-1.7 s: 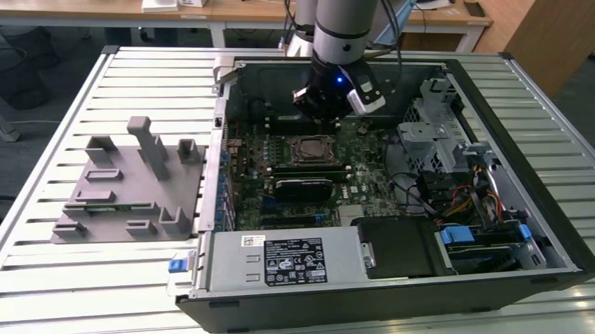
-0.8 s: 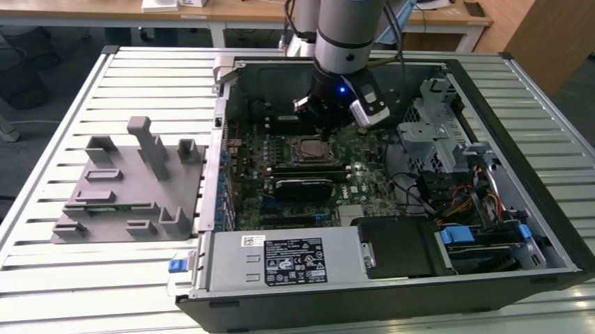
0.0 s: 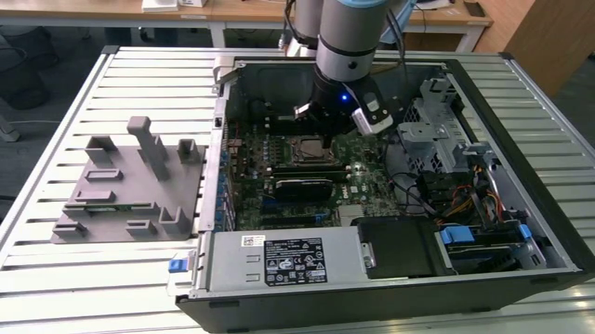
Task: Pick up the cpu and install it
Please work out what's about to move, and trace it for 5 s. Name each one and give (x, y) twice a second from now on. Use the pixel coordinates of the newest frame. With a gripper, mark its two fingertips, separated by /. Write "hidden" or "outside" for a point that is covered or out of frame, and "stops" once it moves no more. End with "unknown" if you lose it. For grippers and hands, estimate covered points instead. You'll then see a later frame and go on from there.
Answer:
metal CPU socket lever: (328, 154) (327, 154) (325, 155) (323, 156) (320, 156) (318, 158) (316, 159) stops
gripper: (324, 147)/(324, 147) (324, 150)/(323, 150) (319, 151)/(318, 151) (318, 156)/(318, 156) (310, 157)/(310, 157) (305, 159)/(305, 159) (304, 162)/(303, 162) (303, 164)/(303, 164) (301, 164)/(300, 164) stops

